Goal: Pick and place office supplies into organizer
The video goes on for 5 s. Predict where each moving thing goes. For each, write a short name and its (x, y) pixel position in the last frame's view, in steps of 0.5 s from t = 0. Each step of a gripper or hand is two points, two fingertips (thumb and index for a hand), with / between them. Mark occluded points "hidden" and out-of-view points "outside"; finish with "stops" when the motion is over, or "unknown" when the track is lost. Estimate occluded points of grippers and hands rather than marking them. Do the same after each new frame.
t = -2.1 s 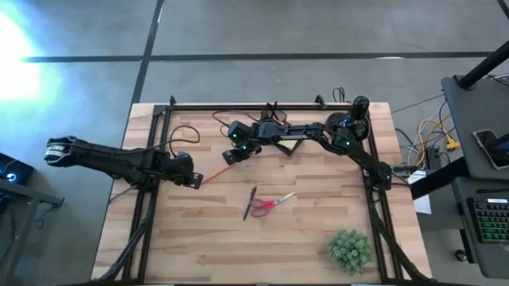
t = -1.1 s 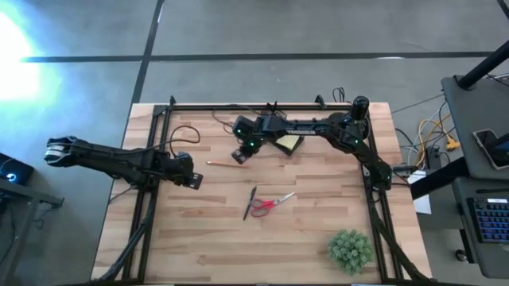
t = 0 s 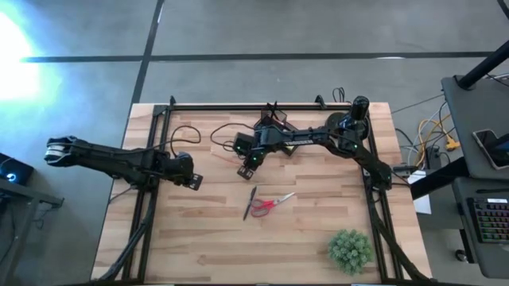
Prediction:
orange pencil: (229, 160) (228, 159) (228, 159) (231, 157) (233, 155) (234, 153) (234, 153) (233, 153) (227, 151) (217, 139) (211, 122)
robot's left gripper: (195, 182)/(195, 182) (196, 178)/(196, 178) (204, 160)/(204, 160) (210, 152)/(213, 160) (210, 143)/(213, 151) (214, 143)/(216, 150) (217, 138)/(217, 146) (219, 141)/(218, 145) (216, 145)/(216, 147) (212, 140)/(212, 140) (211, 110)/(211, 110)
robot's right gripper: (249, 168)/(249, 167) (249, 167)/(249, 166) (249, 167)/(249, 167) (249, 167)/(250, 167) (251, 164)/(251, 164) (252, 161)/(252, 161) (252, 161)/(253, 161) (252, 161)/(253, 161) (253, 161)/(253, 161) (258, 133)/(258, 133) (301, 105)/(301, 105)

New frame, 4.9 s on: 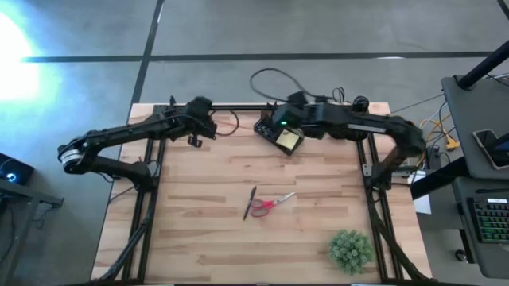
orange pencil: (209, 129) (241, 99) (258, 107) (267, 112) (269, 116) (267, 118) (265, 117) stops
hand on the left: outside (204, 284)/(202, 276) (220, 282)/(209, 277) (236, 283)/(225, 278) (245, 283)/(242, 273) outside outside outside outside outside outside
robot's left gripper: (211, 118)/(211, 118) (224, 87)/(223, 87) (238, 93)/(238, 93) (247, 97)/(246, 97) (252, 105)/(251, 105) (257, 95)/(253, 102) (233, 133)/(236, 141) (222, 178)/(226, 184) (220, 198)/(225, 203) (199, 187)/(204, 194) (185, 184)/(189, 191)
robot's right gripper: (294, 105)/(294, 105) (315, 114)/(315, 114) (313, 120)/(313, 119) (312, 123)/(312, 123) (312, 123)/(312, 123) (312, 125)/(313, 125) (307, 144)/(308, 144) (293, 170)/(293, 169) (280, 189)/(278, 184) (264, 206)/(262, 198) (255, 212)/(254, 203)

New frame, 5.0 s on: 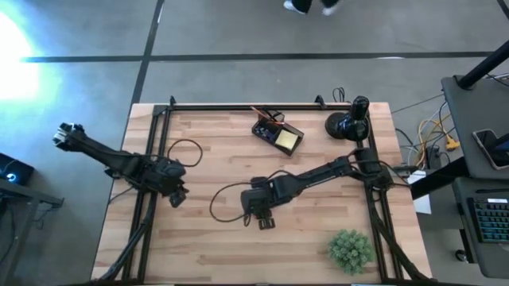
red-handled scissors: hidden hidden hidden (270, 204) hidden (293, 97) (280, 89) (269, 98) (267, 107) stops
robot's left gripper: (185, 184)/(189, 191) (183, 183)/(187, 190) (184, 183)/(187, 189) (184, 183)/(187, 189) (185, 178)/(189, 185) (189, 173)/(193, 179) (191, 169)/(195, 176) (191, 170)/(195, 177) (191, 171)/(195, 179) (190, 176)/(194, 184) (198, 185)/(201, 193)
robot's right gripper: (255, 212)/(254, 203) (258, 213)/(257, 205) (259, 211)/(258, 203) (258, 206)/(258, 205) (282, 129)/(284, 129) (301, 88)/(302, 89) (278, 74)/(279, 75) (267, 88)/(269, 88) (266, 103)/(273, 104) (252, 146)/(260, 142) (245, 187)/(255, 188)

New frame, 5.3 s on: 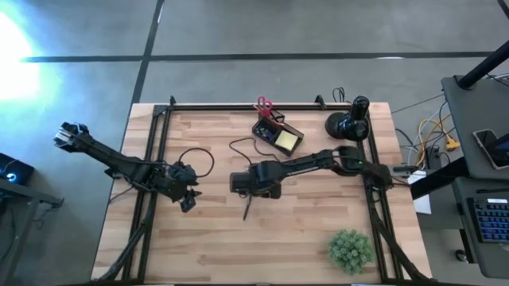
black pen: (249, 203) (255, 201) (261, 199) hidden hidden hidden hidden hidden (282, 64) (281, 67) (284, 62)
robot's left gripper: (199, 185)/(202, 193) (199, 185)/(202, 193) (199, 185)/(201, 193) (199, 184)/(201, 192) (199, 183)/(202, 191) (199, 182)/(201, 190) (195, 175)/(198, 183) (197, 163)/(202, 170) (218, 136)/(222, 140) (242, 117)/(245, 122) (246, 105)/(247, 111)
robot's right gripper: (246, 190)/(257, 192) (252, 192)/(262, 191) (256, 190)/(261, 188) (261, 176)/(261, 176) (269, 105)/(269, 105) (267, 98)/(267, 98) (277, 102)/(277, 102) (285, 83)/(286, 83) (291, 85)/(291, 85) (291, 88)/(294, 85) (294, 83)/(302, 76)

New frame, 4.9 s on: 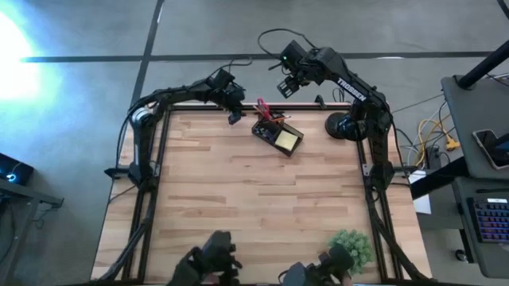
black pen: (283, 64) (289, 56) (290, 56) (290, 56) (290, 56) (290, 56) (292, 54) (294, 51) stops
hand on the left: (218, 280)/(222, 271) (224, 281)/(223, 270) (230, 281)/(229, 269) (235, 280)/(235, 266) (239, 278)/(236, 258) (240, 276)/(236, 254) (240, 274)/(235, 253) (237, 275)/(233, 255) (232, 278)/(229, 257) stops
hand on the right: (332, 280)/(346, 272) (338, 278)/(351, 269) (339, 278)/(352, 268) (340, 277)/(353, 267) (340, 277)/(353, 267) (340, 277)/(353, 267) (341, 277)/(354, 266) (343, 276)/(356, 264) stops
robot's left gripper: (244, 107)/(246, 114) (250, 107)/(251, 113) (254, 112)/(254, 117) (257, 109)/(258, 115) (257, 110)/(258, 115) (256, 111)/(256, 111) (258, 108)/(258, 110) (252, 110)/(252, 110) (249, 111)/(249, 111) (250, 111)/(250, 115) (251, 115)/(251, 118)
robot's right gripper: (293, 84)/(301, 78) (298, 78)/(307, 72) (299, 78)/(308, 73) (300, 79)/(308, 73) (300, 79)/(308, 73) (300, 79)/(308, 73) (300, 78)/(308, 72) (301, 75)/(310, 69) stops

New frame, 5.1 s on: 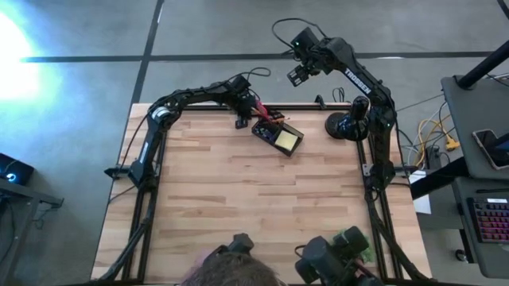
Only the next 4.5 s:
orange pencil: (263, 116) (263, 116) (263, 116) (263, 116) (263, 116) (263, 116) (263, 116) (264, 117) (267, 121) (272, 125)
black pen: (296, 49) (297, 48) (302, 47) (300, 68) (299, 86) (294, 95) (290, 95) (291, 94) (293, 94) (295, 94)
black desk organizer: (278, 133) (278, 133) (278, 133) (278, 133) (278, 133) (278, 133) (278, 133) (278, 135) (280, 139) (283, 142)
hand on the left: (232, 280)/(228, 257) (232, 280)/(228, 257) (232, 280)/(228, 257) outside outside outside outside outside outside (228, 281)/(209, 261)
hand on the right: (346, 275)/(359, 261) (340, 275)/(353, 262) (313, 276)/(330, 265) (305, 274)/(324, 265) (301, 275)/(320, 267) (294, 274)/(313, 266) (291, 269)/(310, 261) (294, 270)/(311, 262) (299, 274)/(314, 263) (308, 282)/(316, 264)
robot's left gripper: (251, 115)/(251, 118) (253, 116)/(253, 116) (251, 116)/(251, 116) (251, 117)/(251, 117) (252, 116)/(252, 116) (253, 116)/(253, 116) (254, 116)/(254, 116) (254, 116)/(254, 116) (249, 107)/(249, 107) (239, 110)/(239, 110)
robot's right gripper: (303, 74)/(311, 68) (303, 73)/(312, 68) (292, 79)/(298, 78) (284, 99)/(289, 101) (282, 108)/(287, 112) (278, 111)/(283, 115) (273, 108)/(277, 111) (275, 110)/(277, 111) (279, 108)/(281, 109) (295, 86)/(296, 86)

